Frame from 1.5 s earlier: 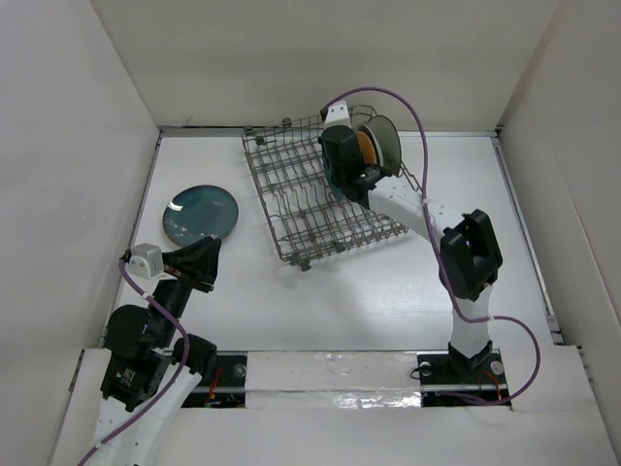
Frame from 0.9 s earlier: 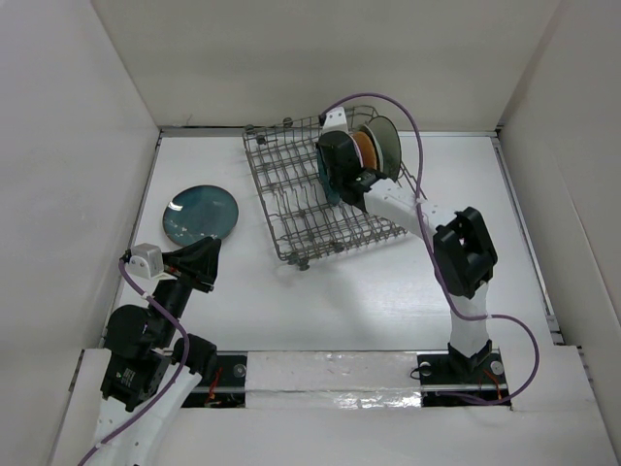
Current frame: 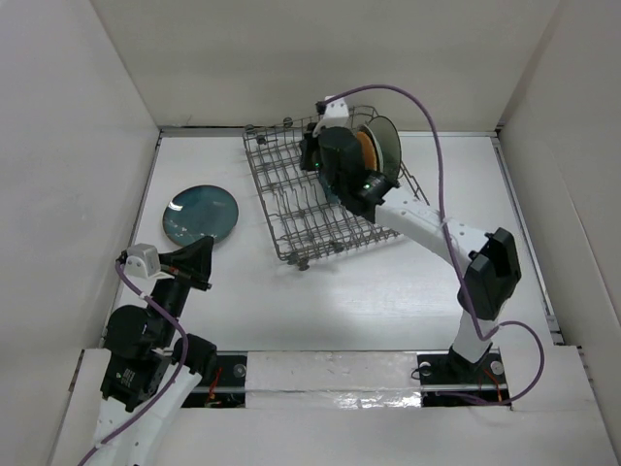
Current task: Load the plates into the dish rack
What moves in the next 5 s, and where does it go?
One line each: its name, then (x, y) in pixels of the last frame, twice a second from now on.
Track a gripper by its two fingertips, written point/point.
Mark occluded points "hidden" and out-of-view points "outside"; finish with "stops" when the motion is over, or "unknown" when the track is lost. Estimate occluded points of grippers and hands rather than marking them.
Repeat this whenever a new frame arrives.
large dark teal plate: (200, 216) (200, 216) (200, 216) (200, 216) (200, 216) (200, 216) (200, 216) (201, 216) (207, 218) (203, 202) (223, 197)
robot's left gripper: (210, 235)/(211, 235) (194, 236)/(196, 236) (193, 228)/(201, 227) (222, 214)/(223, 213) (171, 253)/(177, 229) (182, 255)/(185, 237) (187, 249)/(189, 235) (191, 242)/(191, 239) (191, 240)/(191, 238) (186, 228)/(186, 226) (201, 223)/(201, 222)
robot's right gripper: (300, 142)/(300, 142) (237, 220)/(237, 220) (230, 232)/(234, 231) (285, 249)/(285, 249) (322, 256)/(322, 256) (325, 260)/(325, 259) (332, 249)/(333, 248) (339, 245)/(340, 244) (334, 247)/(338, 244) (300, 245)/(319, 235) (274, 206)/(297, 201)

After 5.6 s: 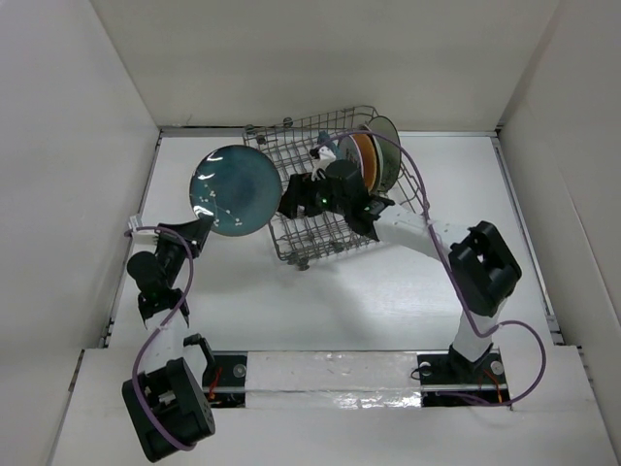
large dark teal plate: (236, 190) (242, 191) (246, 193) (260, 188) (280, 175) (319, 150) (310, 150) (299, 157) (318, 154) (325, 151) (319, 153)
robot's left gripper: (210, 216)/(210, 215) (215, 215)/(215, 214) (217, 216)/(217, 215) (219, 221)/(220, 219) (208, 212)/(220, 207) (218, 216)/(230, 212) stops
robot's right gripper: (274, 207)/(293, 202) (309, 191)/(332, 187) (272, 202)/(290, 196) (270, 200)/(271, 200) (296, 182)/(297, 182) (336, 153)/(338, 153) (327, 153)/(329, 153) (319, 159)/(321, 158) (341, 155)/(343, 155) (345, 154)/(346, 154) (340, 153)/(342, 152)

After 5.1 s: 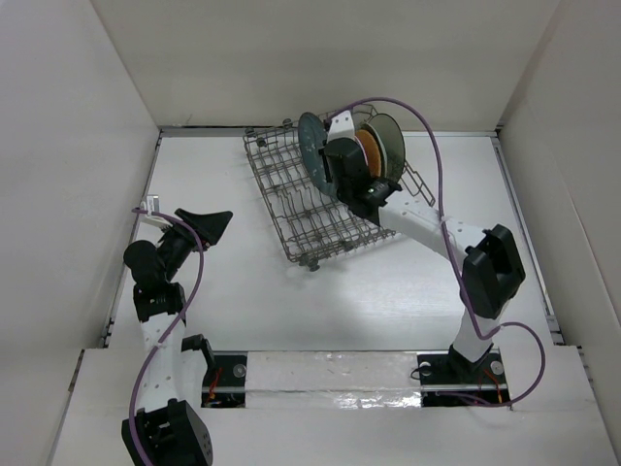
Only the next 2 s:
large dark teal plate: (316, 154) (310, 161) (305, 167) (302, 173) (300, 176)
robot's right gripper: (335, 155)/(337, 155) (320, 159)/(322, 158) (321, 169)/(322, 169) (312, 179)/(314, 179) (290, 179)/(318, 171)

